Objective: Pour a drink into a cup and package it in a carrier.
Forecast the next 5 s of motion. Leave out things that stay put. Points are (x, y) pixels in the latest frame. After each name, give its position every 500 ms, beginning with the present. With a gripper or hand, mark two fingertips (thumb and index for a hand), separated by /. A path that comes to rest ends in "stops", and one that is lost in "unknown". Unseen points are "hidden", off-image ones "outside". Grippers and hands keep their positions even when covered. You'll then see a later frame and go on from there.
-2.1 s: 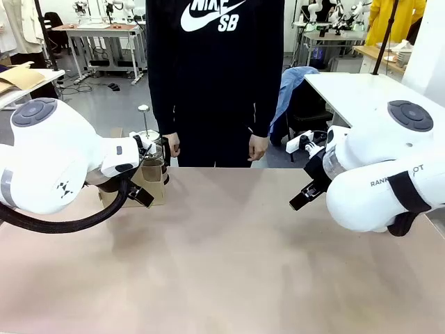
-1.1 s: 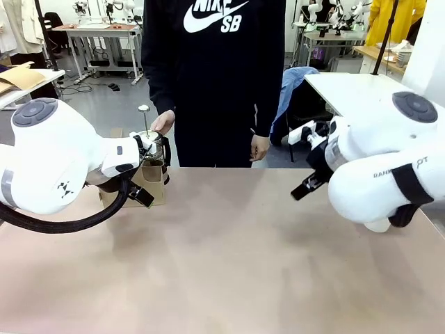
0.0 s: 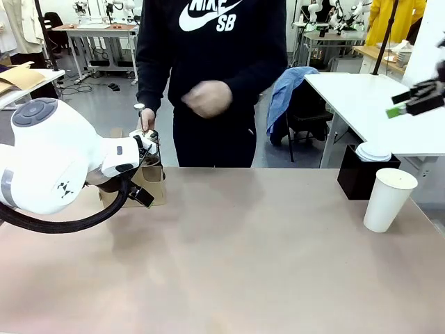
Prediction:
glass French press: (148, 157) (148, 157) (148, 157) (148, 157) (148, 157) (148, 157) (148, 157) (148, 157) (153, 147) (159, 137) (165, 122)
hand on the left: (145, 131)/(152, 134) (145, 131)/(152, 134) (145, 131)/(152, 134) (145, 131)/(152, 134) (145, 131)/(152, 134) (145, 131)/(152, 134) (145, 131)/(152, 134) (145, 131)/(152, 134) (151, 124)/(157, 129) (156, 117)/(161, 125) (162, 103)/(165, 113)
hand on the right: (183, 99)/(191, 110) (162, 97)/(165, 115) (141, 96)/(138, 120) (120, 94)/(112, 125) (120, 93)/(112, 126) (120, 94)/(113, 126) (122, 99)/(117, 128) (124, 106)/(122, 131) (133, 104)/(129, 125) (143, 102)/(137, 118) (155, 93)/(147, 101)
robot's right gripper: (395, 102)/(390, 114) (405, 120)/(403, 131) (420, 123)/(419, 134) (444, 153)/outside (426, 182)/(434, 200) (423, 185)/(431, 204) (413, 183)/(422, 202) (400, 185)/(406, 203) (390, 188)/(396, 206) (379, 191)/(386, 208) (373, 191)/(380, 208)

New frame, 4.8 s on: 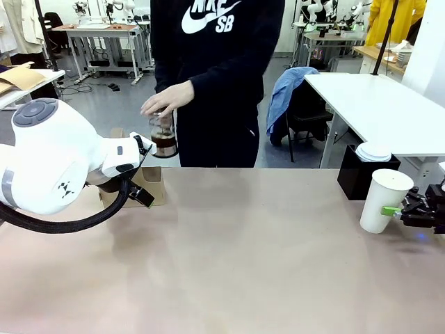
glass French press: (162, 131) (169, 110) (174, 95) (170, 101) (170, 105) (186, 101) (202, 96) (216, 96) (240, 105) (247, 109) (249, 113)
white paper cup: (384, 200) (383, 201) (379, 196) (363, 169) (344, 149) (313, 152) (282, 156) (276, 157) stops
hand on the left: (160, 113)/(163, 122) (166, 89)/(167, 99) (170, 71)/(169, 82) (164, 73)/(165, 84) (162, 74)/(164, 85) (179, 70)/(178, 83) (196, 66)/(191, 81) (207, 65)/(204, 83) (230, 77)/(227, 91) (244, 82)/(239, 94) (256, 83)/(247, 95)
hand on the right: (149, 101)/(141, 113) (165, 81)/(155, 82) (177, 66)/(164, 58) (171, 70)/(158, 65) (171, 72)/(157, 69) (192, 69)/(177, 64) (213, 66)/(197, 59) (228, 64)/(213, 57) (238, 67)/(242, 69) (248, 72)/(258, 80) (259, 77)/(270, 90)
robot's right gripper: (376, 190)/(382, 208) (371, 192)/(377, 207) (371, 192)/(376, 207) (378, 170)/(379, 184) (327, 134)/(323, 144) (282, 142)/(274, 149) (273, 149)/(263, 156) stops

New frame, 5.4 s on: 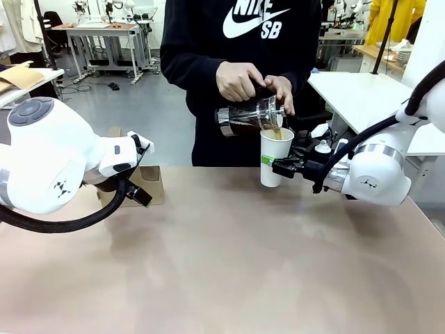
glass French press: (251, 115) (251, 113) (252, 111) (251, 113) (247, 117) (195, 131) (168, 141) (153, 148) (137, 154) stops
hand on the left: (266, 85)/(253, 95) (271, 84)/(258, 93) (274, 83)/(262, 92) (269, 85)/(255, 95) (238, 92)/(236, 104) (190, 98)/(186, 115) (171, 119)/(169, 131) (161, 141)/(162, 150) (151, 164)/(156, 168) (182, 166)/(181, 171) (206, 165)/(201, 171)
hand on the right: (267, 81)/(279, 98) (270, 81)/(282, 100) (271, 82)/(285, 100) (267, 73)/(277, 96) (246, 62)/(245, 83) (199, 76)/(191, 97) (196, 92)/(190, 112) (209, 106)/(207, 123) (222, 119)/(223, 134) (276, 124)/(285, 137) (333, 131)/(343, 140)

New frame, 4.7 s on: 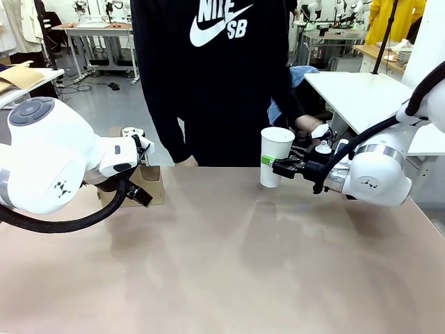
white plastic cup lid: hidden hidden hidden (332, 80) (295, 113) (277, 132) (278, 135) stops
hand on the left: (195, 166)/(191, 173) (213, 165)/(208, 170) (219, 164)/(213, 169) (239, 154)/(241, 163) (255, 147)/(256, 170) (261, 145)/(262, 173) (261, 146)/(263, 172) (262, 146)/(263, 172) (262, 147)/(262, 171) (229, 156)/(227, 170) (191, 164)/(186, 169)
hand on the right: (298, 127)/(310, 138) (357, 134)/(366, 142) (362, 134)/(369, 142) (325, 84)/(339, 89) (282, 110)/(293, 118) (261, 128)/(269, 139) (257, 127)/(262, 142) (256, 129)/(261, 144) (257, 126)/(264, 142) (275, 135)/(281, 148) (293, 146)/(296, 154)

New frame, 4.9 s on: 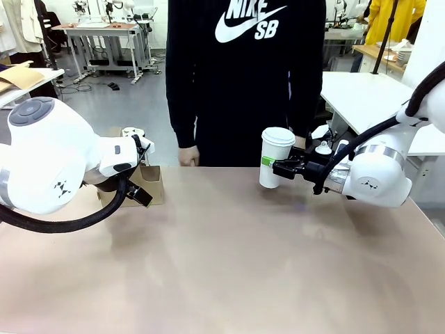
glass French press: (137, 154) (137, 154) (137, 154) (137, 154) (138, 154) (147, 147) (185, 132) (247, 112) (280, 89) hidden hidden
white paper cup: (275, 158) (275, 158) (275, 158) (275, 158) (275, 158) (275, 158) (270, 151) (259, 131) (254, 104) (257, 88) (256, 90)
white plastic cup lid: (278, 136) (278, 136) (278, 136) (278, 136) (278, 136) (278, 136) (273, 127) (261, 102) (256, 68) (260, 48) (259, 51)
hand on the left: (197, 164)/(192, 169) (175, 165)/(170, 170) (162, 165)/(160, 170) (146, 151)/(145, 153) (135, 129)/(134, 132) (142, 120)/(151, 130) (175, 108)/(181, 117) (222, 102)/(225, 116) outside outside outside
robot's right gripper: (273, 151)/(263, 160) (273, 151)/(263, 160) (273, 151)/(263, 160) (273, 151)/(263, 160) (273, 151)/(263, 160) (273, 151)/(263, 160) (271, 147)/(261, 156) (254, 125)/(242, 133) (249, 91)/(236, 100) (252, 83)/(239, 91) (251, 85)/(238, 94)

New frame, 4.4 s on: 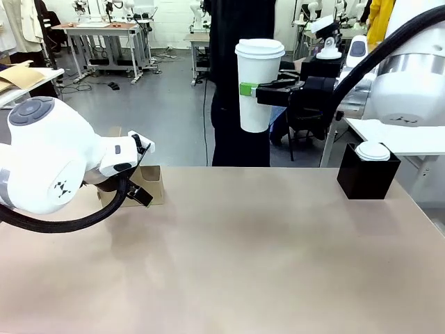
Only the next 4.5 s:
robot's left gripper: (154, 208)/(131, 192) (154, 208)/(131, 192) (154, 207)/(131, 191) (144, 179)/(116, 166) (129, 138)/(94, 133) (136, 123)/(101, 125) (141, 129)/(107, 132) (140, 127)/(106, 131) (139, 137)/(106, 139) (137, 143)/(124, 144)

